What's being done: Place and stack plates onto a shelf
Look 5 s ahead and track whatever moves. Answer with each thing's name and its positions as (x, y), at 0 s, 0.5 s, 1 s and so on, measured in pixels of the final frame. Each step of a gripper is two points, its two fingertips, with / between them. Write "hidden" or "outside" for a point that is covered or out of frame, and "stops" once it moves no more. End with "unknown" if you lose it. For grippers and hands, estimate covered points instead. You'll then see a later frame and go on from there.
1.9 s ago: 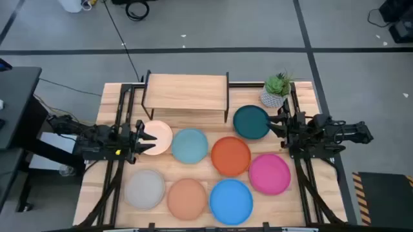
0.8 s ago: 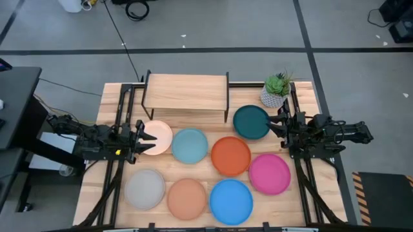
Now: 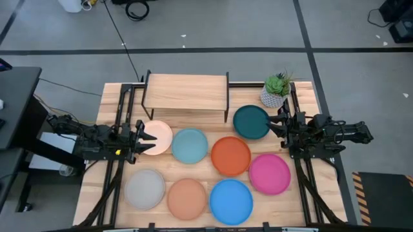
robot's left gripper: (157, 139)/(156, 145) (157, 140)/(155, 145) (157, 141)/(154, 146) (147, 149)/(143, 156) (158, 144)/(156, 150) (166, 143)/(165, 149) (168, 140)/(167, 146) (170, 142)/(170, 148) (170, 142)/(170, 147) (170, 147)/(169, 153) (167, 154)/(167, 160)
robot's right gripper: (266, 123)/(266, 118) (266, 123)/(266, 118) (267, 123)/(266, 118) (272, 124)/(270, 119) (259, 127)/(258, 123) (237, 129)/(238, 124) (236, 137)/(237, 132) (237, 139)/(238, 133) (241, 152)/(241, 145) (237, 158)/(238, 150) (238, 159)/(238, 151)

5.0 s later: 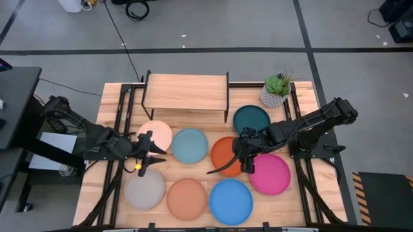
dark teal plate: (252, 122) (252, 122) (252, 122) (251, 122) (251, 122) (252, 122) (253, 122) (248, 126) (237, 140) (233, 150) (232, 153)
robot's left gripper: (167, 154)/(167, 160) (172, 156)/(172, 162) (173, 153)/(173, 159) (172, 154)/(173, 160) (172, 154)/(172, 160) (172, 154)/(172, 160) (172, 154)/(172, 160) (172, 154)/(172, 160) (169, 149)/(170, 155) (165, 143)/(166, 149) (165, 144)/(166, 150)
robot's right gripper: (238, 159)/(238, 151) (241, 151)/(242, 144) (251, 141)/(253, 134) (255, 140)/(256, 135) (256, 141)/(256, 136) (257, 139)/(257, 138) (258, 139)/(258, 139) (252, 142)/(252, 142) (242, 161)/(242, 161) (240, 171)/(239, 170) (238, 175)/(238, 173)

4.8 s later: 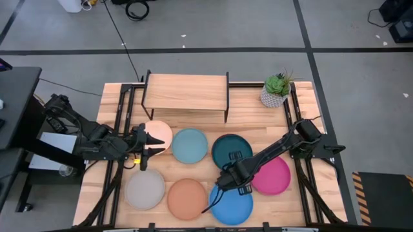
robot's right gripper: (239, 174)/(239, 173) (244, 174)/(243, 168) (254, 163)/(253, 158) (261, 158)/(261, 154) (262, 159)/(262, 155) (262, 159)/(262, 156) (262, 159)/(261, 157) (262, 159)/(261, 157) (262, 154)/(262, 148) (242, 145)/(243, 139) (244, 140)/(246, 135)

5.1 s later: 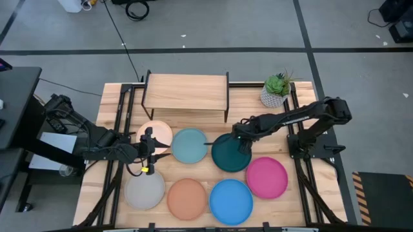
dark teal plate: (231, 152) (232, 154) (237, 154) (239, 155) (238, 158) (234, 156) (233, 152) stops
robot's right gripper: (243, 141)/(245, 136) (243, 141)/(243, 140) (243, 144)/(245, 138) (244, 145)/(245, 142) (242, 142)/(243, 141) (239, 138)/(240, 137) (236, 135)/(237, 134) stops

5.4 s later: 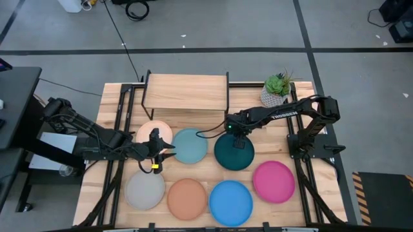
dark teal plate: (234, 151) (235, 152) (236, 153) (236, 153) (236, 153) (236, 153) (236, 152) (236, 152) (230, 149) (229, 148) (222, 143)
robot's left gripper: (176, 148)/(176, 154) (176, 148)/(176, 154) (179, 153)/(179, 159) (200, 162)/(199, 168) (217, 162)/(215, 168) (223, 163)/(221, 169) (223, 163)/(220, 167) (222, 164)/(221, 166) (221, 165)/(220, 166) (222, 167)/(222, 167) (215, 165)/(215, 165)
robot's right gripper: (236, 135)/(237, 133) (236, 135)/(236, 134) (236, 136)/(237, 135) (239, 132)/(239, 130) (251, 127)/(252, 126) (252, 131)/(252, 130) (251, 131)/(252, 130) (251, 131)/(252, 130) (251, 131)/(252, 130) (251, 131)/(251, 130) (255, 127)/(256, 126)

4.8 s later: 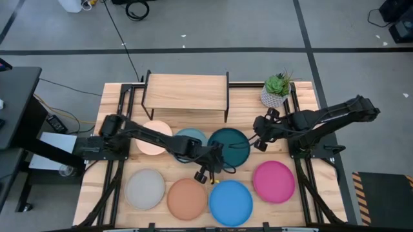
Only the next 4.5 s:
dark teal plate: (229, 148) (211, 136) (187, 102) (181, 96) (175, 91) stops
robot's left gripper: (220, 167)/(220, 167) (206, 156)/(206, 156) (189, 122)/(189, 123) (179, 102)/(179, 103) (179, 104)/(179, 105) (188, 103)/(188, 110) (207, 142)/(206, 149) (214, 158)/(211, 163) stops

